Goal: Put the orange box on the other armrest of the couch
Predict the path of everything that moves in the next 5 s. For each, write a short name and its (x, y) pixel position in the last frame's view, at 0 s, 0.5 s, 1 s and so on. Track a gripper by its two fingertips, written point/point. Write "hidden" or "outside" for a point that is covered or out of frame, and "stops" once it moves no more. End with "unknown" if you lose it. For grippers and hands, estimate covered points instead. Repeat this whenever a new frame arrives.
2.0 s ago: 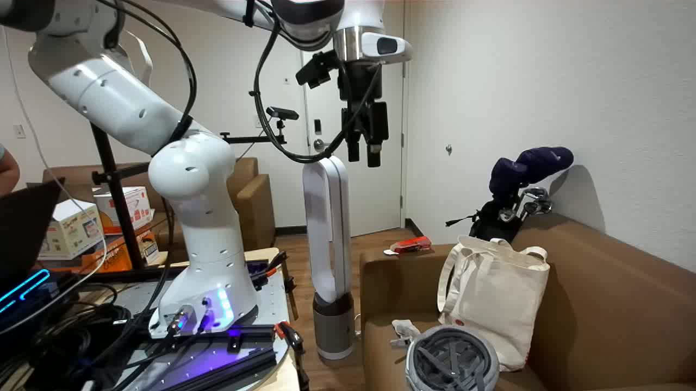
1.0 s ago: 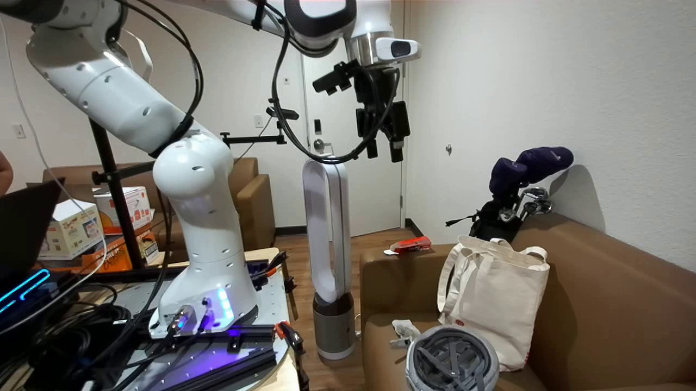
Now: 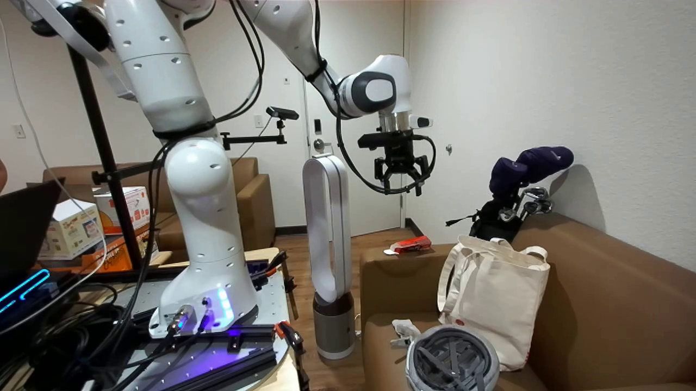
gripper: (417, 196)/(389, 194) (414, 202)/(387, 199) (394, 217)/(378, 208) (385, 228)/(372, 221) (384, 229)/(372, 222) (390, 213)/(378, 210) (395, 217)/(381, 214) (400, 224)/(384, 218) (398, 226)/(384, 219) (405, 232)/(394, 222) (401, 250)/(389, 238)

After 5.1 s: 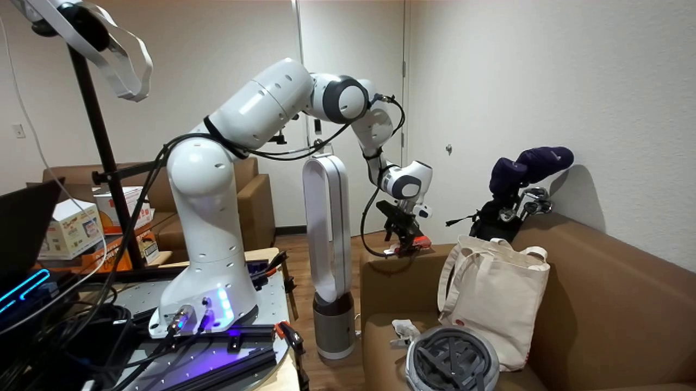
orange box: (411, 245) (411, 245) (411, 245) (411, 245) (412, 242) (427, 227) (454, 217) (472, 224) (473, 230) (480, 262) (486, 289)
gripper: (399, 254)/(387, 241) (399, 254)/(386, 242) (406, 248)/(393, 236) (406, 252)/(398, 244) (404, 248)/(402, 246) (417, 231)/(416, 230) (445, 220)/(444, 219) (459, 233)/(458, 231) (455, 235)/(455, 234) (461, 267)/(460, 265) (473, 307)/(471, 305)

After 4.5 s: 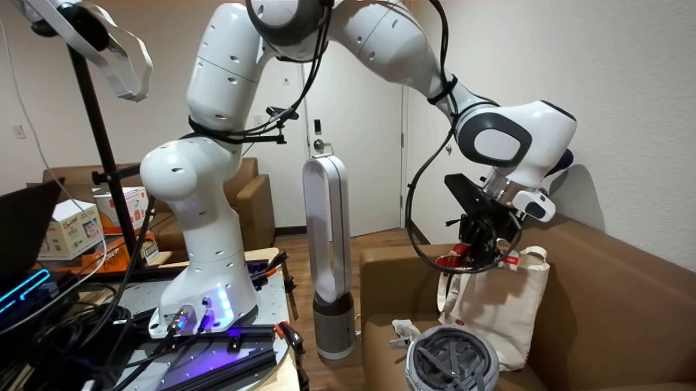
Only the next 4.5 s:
orange box: (480, 261) (486, 287) (497, 315) (515, 344) (534, 373) (539, 387) (535, 389) hidden hidden hidden
gripper: (461, 264)/(459, 262) (473, 307)/(471, 304) (482, 313)/(480, 311) (512, 353)/(510, 350) (524, 386)/(522, 383) outside outside/(503, 387) outside/(506, 374) (537, 388)/(510, 347) (510, 317)/(485, 286)

